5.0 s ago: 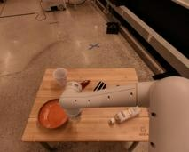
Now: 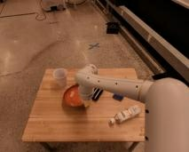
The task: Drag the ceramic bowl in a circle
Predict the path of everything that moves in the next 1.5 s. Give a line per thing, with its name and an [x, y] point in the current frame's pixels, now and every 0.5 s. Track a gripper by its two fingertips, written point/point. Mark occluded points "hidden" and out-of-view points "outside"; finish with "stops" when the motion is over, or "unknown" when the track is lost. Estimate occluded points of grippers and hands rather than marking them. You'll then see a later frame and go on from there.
orange ceramic bowl: [76, 96] [77, 94] [79, 91] [81, 90]
robot's right gripper: [84, 106]/[79, 101] [85, 104]/[81, 99] [88, 100]/[84, 95] [88, 99]/[87, 98]

